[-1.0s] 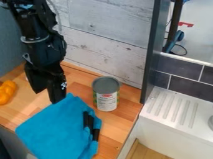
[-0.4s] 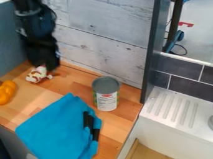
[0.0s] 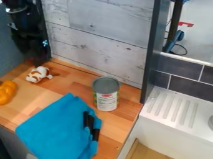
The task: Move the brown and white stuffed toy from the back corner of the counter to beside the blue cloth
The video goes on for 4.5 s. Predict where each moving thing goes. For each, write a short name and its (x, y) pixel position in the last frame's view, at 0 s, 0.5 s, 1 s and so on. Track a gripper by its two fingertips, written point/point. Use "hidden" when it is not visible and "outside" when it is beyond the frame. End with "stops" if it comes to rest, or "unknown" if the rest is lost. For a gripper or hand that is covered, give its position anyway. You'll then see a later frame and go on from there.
brown and white stuffed toy: (39, 74) (39, 74) (39, 74) (37, 73) (36, 71) (27, 85) (27, 98) (24, 101) (24, 101) (31, 108)
black robot gripper: (25, 54)/(38, 67) (27, 60)/(41, 69) (29, 67)/(44, 75) (28, 70)/(42, 79) (26, 70)/(39, 79) (16, 84)/(31, 93) (17, 96)/(30, 107) (13, 99)/(28, 110) (11, 100)/(28, 110) (18, 88)/(34, 95)

